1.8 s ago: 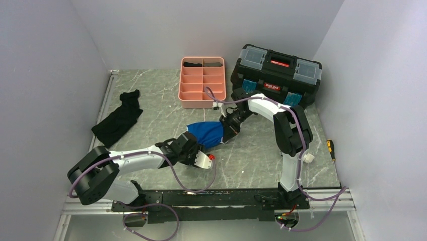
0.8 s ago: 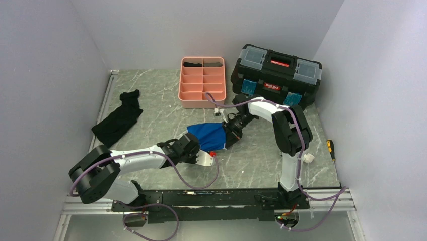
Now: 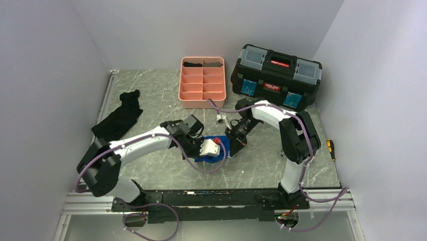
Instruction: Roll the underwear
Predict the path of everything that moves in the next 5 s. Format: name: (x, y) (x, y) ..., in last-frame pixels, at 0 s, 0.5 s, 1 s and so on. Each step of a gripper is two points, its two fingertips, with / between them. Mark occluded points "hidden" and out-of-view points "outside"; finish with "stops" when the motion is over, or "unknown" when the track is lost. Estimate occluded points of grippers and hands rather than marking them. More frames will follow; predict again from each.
robot's left gripper: (196, 158)/(196, 158) (195, 148)/(195, 148) (195, 145)/(195, 145) (194, 146)/(194, 146) (194, 145)/(194, 145) (194, 145)/(194, 145) (194, 144)/(194, 144) (194, 143)/(194, 143) (189, 135)/(192, 141) (194, 134)/(196, 142) (204, 145)/(205, 148)
robot's right gripper: (231, 155)/(231, 155) (232, 143)/(232, 143) (230, 140)/(230, 140) (229, 141)/(230, 140) (230, 133)/(233, 130) (228, 134)/(229, 132) (226, 140)/(226, 140) stops

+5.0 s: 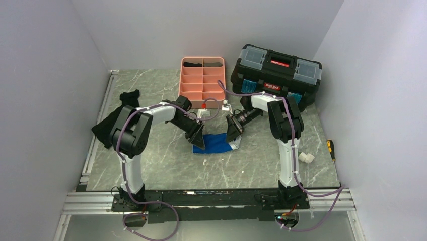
robot's left gripper: (203, 145)/(205, 148) (202, 145)/(204, 147) (202, 145)/(204, 147) (202, 145)/(205, 146) (202, 144)/(205, 146) (201, 141)/(204, 144) (199, 142)/(201, 146) (198, 141)/(202, 145) (198, 141)/(202, 144) (198, 141)/(202, 144) (196, 134)/(201, 142)
robot's right gripper: (226, 142)/(227, 141) (227, 141)/(229, 141) (229, 135)/(232, 133) (228, 133)/(229, 130) (224, 140)/(226, 140) (225, 138)/(227, 137) (227, 136)/(228, 134) (227, 135)/(228, 134) (229, 142)/(230, 140) (228, 146)/(230, 144) (227, 142)/(231, 139)

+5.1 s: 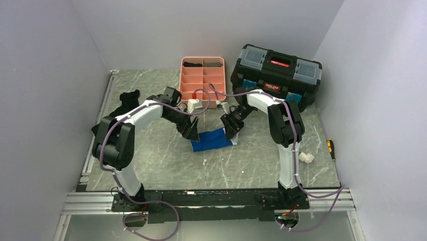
blue underwear with white waistband: (214, 140) (209, 138) (204, 136) (204, 135) (204, 134) (204, 135) (207, 137) (209, 137) stops
robot's left gripper: (194, 132)/(199, 140) (168, 126)/(176, 136) (151, 131)/(162, 141) (137, 131)/(150, 138) (123, 132)/(138, 135) (123, 131)/(138, 134) (123, 131)/(137, 134) (125, 128)/(140, 133) (141, 121)/(153, 131) (188, 128)/(191, 148) (210, 143)/(207, 162)
robot's right gripper: (226, 141)/(230, 138) (216, 132)/(219, 125) (210, 134)/(210, 122) (200, 125)/(202, 112) (182, 132)/(185, 122) (184, 143)/(186, 135) (193, 149)/(194, 143) (199, 155)/(201, 145) (203, 145)/(204, 132) (228, 132)/(233, 123) (237, 133)/(243, 126)

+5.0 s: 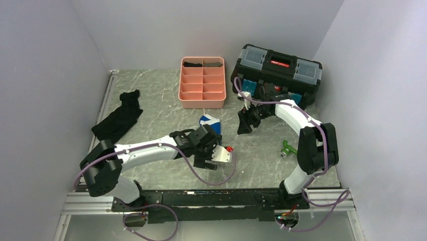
robot's left gripper: (210, 142)/(207, 162) (210, 145)/(207, 162) (208, 146)/(206, 160) (206, 149)/(205, 160) (206, 153)/(206, 157) (206, 155)/(206, 155) (206, 150)/(206, 150) (207, 146)/(207, 146) stops
robot's right gripper: (238, 133)/(243, 126) (238, 132)/(243, 125) (238, 133)/(243, 126) (238, 134)/(243, 127) (238, 134)/(243, 127) (238, 135)/(243, 128) (238, 133)/(242, 126) (239, 136)/(242, 126) (222, 152)/(223, 138) (218, 152)/(218, 138) (216, 154)/(215, 141)

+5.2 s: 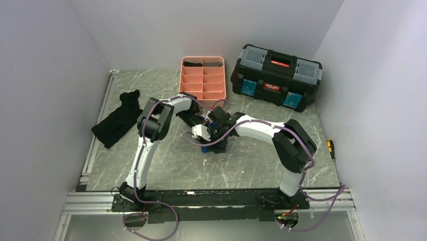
robot's left gripper: (208, 147)/(208, 147) (207, 149)/(207, 149) (205, 149)/(206, 149) (198, 149)/(201, 150) (185, 140)/(189, 142) (156, 131)/(162, 133) (176, 132)/(181, 144) (210, 142)/(209, 156) (214, 146)/(211, 159) (211, 146)/(208, 158) (209, 148)/(207, 156)
robot's right gripper: (215, 153)/(214, 142) (214, 148)/(214, 146) (215, 150)/(215, 150) (217, 153)/(217, 153) (217, 154)/(217, 154) (215, 150)/(215, 150) stops

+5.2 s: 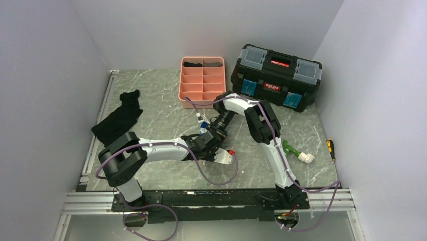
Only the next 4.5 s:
robot's right gripper: (215, 151)/(215, 151) (214, 151)/(215, 151) (214, 151)/(215, 150) (222, 143)/(224, 141) (234, 132)/(237, 129) (237, 131)/(240, 126) (230, 137)/(233, 129) (220, 148)/(221, 137) (215, 152)/(215, 141) (213, 154)/(212, 144)

